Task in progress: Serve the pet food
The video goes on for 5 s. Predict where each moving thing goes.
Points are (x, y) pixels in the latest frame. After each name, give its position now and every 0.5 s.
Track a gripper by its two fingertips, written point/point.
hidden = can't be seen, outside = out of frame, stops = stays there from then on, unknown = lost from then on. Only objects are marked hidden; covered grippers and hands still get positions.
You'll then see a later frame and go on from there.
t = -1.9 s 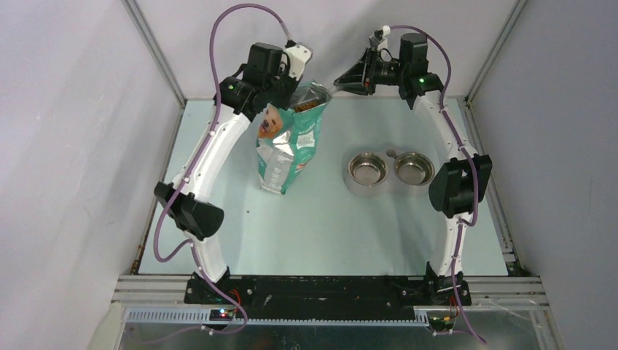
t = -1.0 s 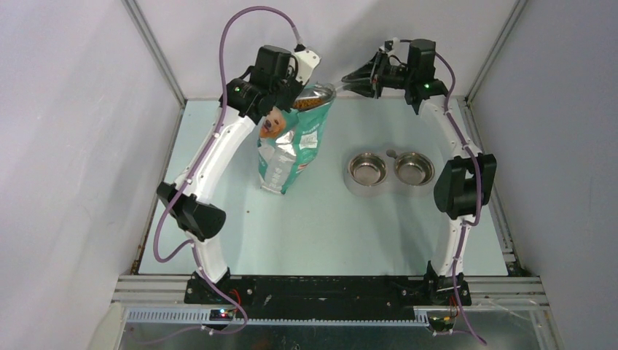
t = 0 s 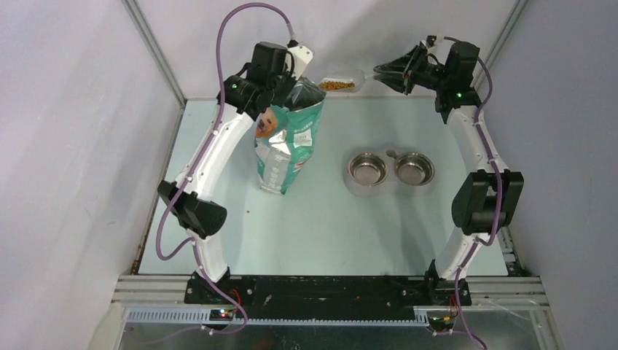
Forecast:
teal pet food bag: (287, 134) (287, 134) (287, 134) (287, 134) (286, 134) (285, 133) (285, 132) (284, 132) (284, 133) (294, 138) (302, 144)
clear plastic scoop: (347, 82) (361, 85) (386, 115) (399, 139) (393, 157) (383, 165) (381, 157) (366, 115) (314, 66) (316, 105) (323, 117)
robot's left gripper: (280, 90)/(280, 90) (279, 89)/(279, 89) (279, 89)/(279, 89) (279, 89)/(279, 89) (278, 89)/(278, 89) (277, 90)/(277, 90) (267, 73)/(288, 84) (276, 87)/(286, 92) (279, 92)/(279, 92) (307, 99)/(307, 99) (325, 105)/(325, 105)
robot's right gripper: (374, 70)/(373, 75) (390, 76)/(389, 81) (418, 115)/(417, 120) (426, 129)/(424, 133) (418, 152)/(419, 155) (395, 149)/(399, 148) (390, 147)/(395, 145) (384, 99)/(389, 96) (323, 60)/(327, 56) (324, 97)/(329, 93) (332, 123)/(337, 121)

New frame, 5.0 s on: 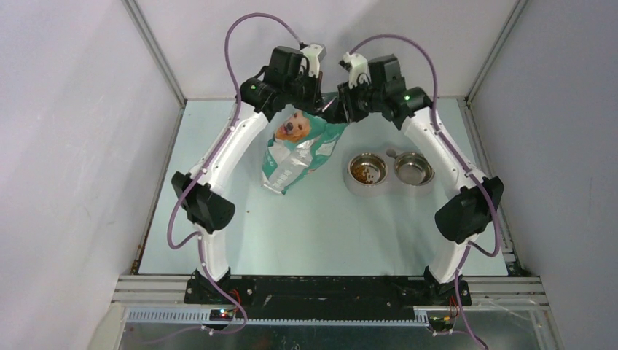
teal pet food bag: (302, 144) (302, 146) (298, 149) (287, 154) (281, 153) (278, 149) (276, 148) (273, 147) (270, 146) stops
clear plastic scoop: (323, 117) hidden hidden hidden hidden (308, 118) (309, 117) (308, 113) (305, 106) (299, 104) (299, 104)
robot's left gripper: (324, 104)/(324, 104) (328, 106)/(328, 106) (323, 106)/(323, 106) (317, 120)/(317, 120) (306, 111)/(306, 111) (289, 103)/(289, 103) (283, 101)/(283, 101) (276, 100)/(276, 100) (271, 98)/(271, 98) stops
robot's right gripper: (333, 117)/(338, 115) (322, 128)/(327, 125) (315, 133)/(319, 130) (308, 142)/(311, 142) (318, 132)/(319, 133) (323, 120)/(324, 122) (325, 114)/(326, 116) (327, 107)/(328, 110) (326, 93)/(328, 97) (320, 92)/(322, 96) (321, 94)/(323, 97)

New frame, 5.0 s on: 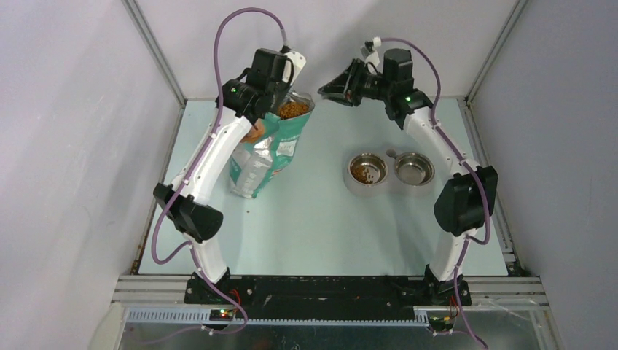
teal pet food bag: (268, 145) (266, 145) (265, 144) (261, 143) stops
clear plastic scoop: (299, 104) (297, 100) (298, 95) (304, 89) (321, 90) (348, 97) (378, 109) (405, 122) (419, 135) (429, 150) (432, 163)
robot's left gripper: (268, 97)/(268, 97) (265, 96)/(265, 96) (261, 94)/(261, 94) (257, 93)/(257, 93) (244, 90)/(244, 90) (243, 90)/(243, 90) (245, 89)/(245, 89) (248, 89)/(248, 89) stops
robot's right gripper: (319, 91)/(322, 94) (319, 89)/(320, 93) (323, 82)/(323, 87) (328, 81)/(327, 86) (345, 83)/(344, 88) (373, 90)/(371, 94) (407, 107)/(405, 110) (431, 121)/(429, 125) (447, 138)/(446, 142) (457, 153)/(456, 156) (458, 166)/(458, 170)

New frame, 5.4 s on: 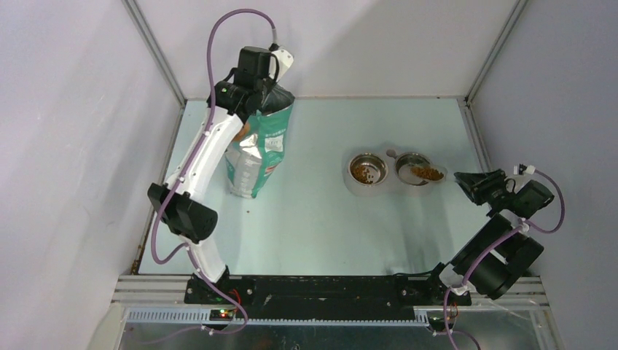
teal pet food bag: (258, 140) (257, 140) (257, 140) (258, 140) (264, 141) (270, 143) (271, 144) (272, 146) (273, 149) (278, 151) (280, 149)
clear plastic scoop: (432, 173) (421, 169) (405, 132) (387, 87) (322, 86) (302, 101) (295, 115) hidden hidden hidden (296, 121)
robot's left gripper: (251, 88)/(251, 88) (250, 90)/(250, 90) (251, 91)/(251, 91) (253, 95)/(253, 95) (262, 94)/(262, 94) (276, 99)/(276, 99) (278, 102)/(278, 102) (265, 99)/(265, 99) (279, 110)/(279, 110) (301, 111)/(301, 111) (298, 107)/(298, 107)
robot's right gripper: (456, 173)/(456, 177) (444, 165)/(447, 167) (424, 155)/(430, 153) (420, 86)/(426, 85) (329, 73)/(332, 72) (323, 81)/(326, 80) (302, 108)/(306, 106) (287, 109)/(292, 106) (288, 122)/(293, 120) (298, 130)/(302, 129) (299, 129)/(302, 128)

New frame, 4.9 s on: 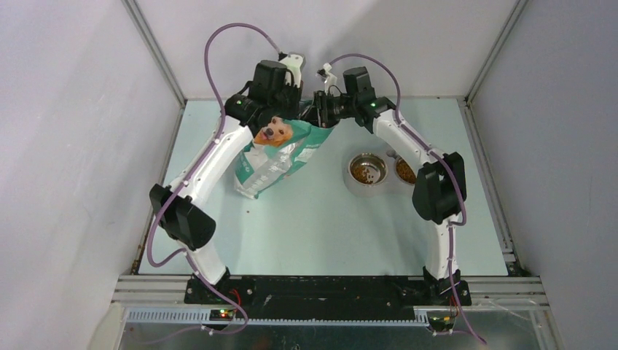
teal pet food bag: (280, 149) (281, 148) (277, 145) (276, 145) (275, 144) (273, 144) (270, 142) (267, 140) stops
clear plastic scoop: (295, 122) (300, 117) (308, 110) (310, 107) (312, 104) (317, 99) (329, 93) (351, 97) (374, 114) (395, 131) (396, 149)
robot's left gripper: (298, 107)/(298, 107) (296, 108)/(296, 108) (286, 104)/(286, 104) (290, 109)/(290, 109) (286, 106)/(286, 106) (282, 102)/(282, 102) (269, 95)/(269, 95) (263, 90)/(263, 90) stops
robot's right gripper: (299, 129)/(301, 128) (313, 118)/(315, 119) (324, 107)/(327, 110) (333, 100)/(334, 104) (336, 93)/(337, 97) (341, 87)/(341, 92) (356, 80)/(355, 84) (369, 90)/(368, 94) (391, 103)/(391, 106) (417, 122)/(417, 125) (419, 138)/(420, 141)

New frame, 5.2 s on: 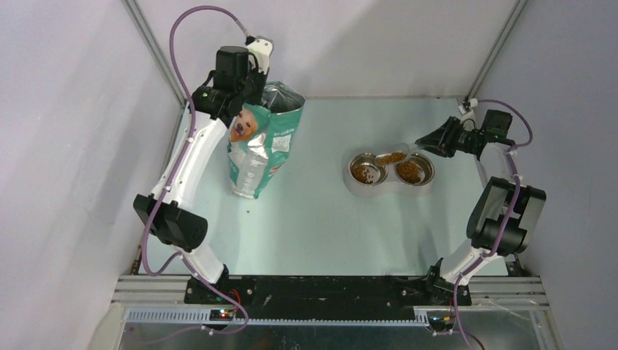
teal pet food bag: (263, 137) (263, 137) (264, 137) (270, 138) (275, 141) (276, 143) (277, 145) (276, 148) stops
clear plastic scoop: (396, 155) (382, 161) (378, 133) (317, 81) (300, 103) (296, 111) (293, 117) hidden hidden hidden hidden
robot's left gripper: (258, 89)/(258, 89) (258, 89)/(258, 89) (259, 90)/(259, 90) (272, 92)/(272, 92) (284, 98)/(284, 98) (295, 105)/(295, 105) (289, 103)/(289, 103) (284, 100)/(284, 100) (287, 101)/(287, 101) (292, 103)/(292, 103) (292, 103)/(292, 103)
robot's right gripper: (416, 142)/(417, 145) (399, 150)/(403, 150) (384, 123)/(389, 120) (337, 67)/(341, 65) (314, 96)/(317, 94) (294, 115)/(298, 111) (292, 121)/(296, 117) (288, 127)/(292, 123) (282, 135)/(285, 132) (285, 137)/(288, 135) (288, 136)/(291, 135)

